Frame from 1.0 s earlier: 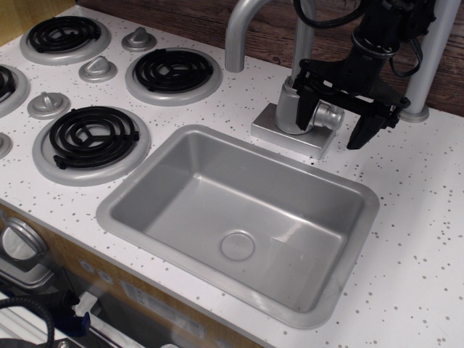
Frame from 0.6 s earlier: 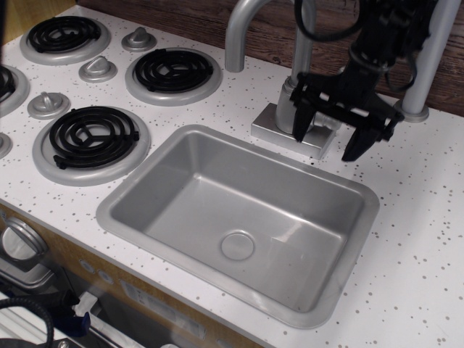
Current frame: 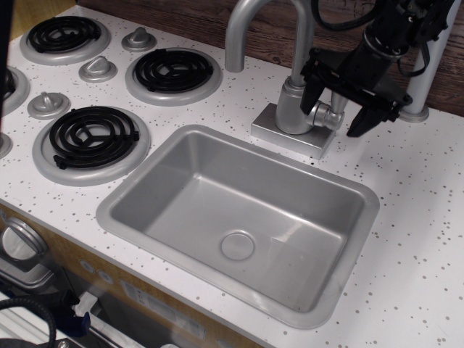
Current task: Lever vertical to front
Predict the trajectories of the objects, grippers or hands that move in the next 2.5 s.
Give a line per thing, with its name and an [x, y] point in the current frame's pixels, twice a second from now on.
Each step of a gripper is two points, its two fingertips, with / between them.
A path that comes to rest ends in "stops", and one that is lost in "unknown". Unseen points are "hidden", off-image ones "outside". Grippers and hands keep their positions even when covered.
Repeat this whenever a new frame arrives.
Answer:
silver faucet lever: [339, 101] [339, 101] [339, 101] [339, 101] [333, 111] [328, 121]
black robot gripper: [306, 114]/[349, 136] [315, 94]/[356, 116] [321, 91]/[354, 108] [327, 88]/[352, 100] [320, 109]/[344, 119] [311, 131]/[336, 140]

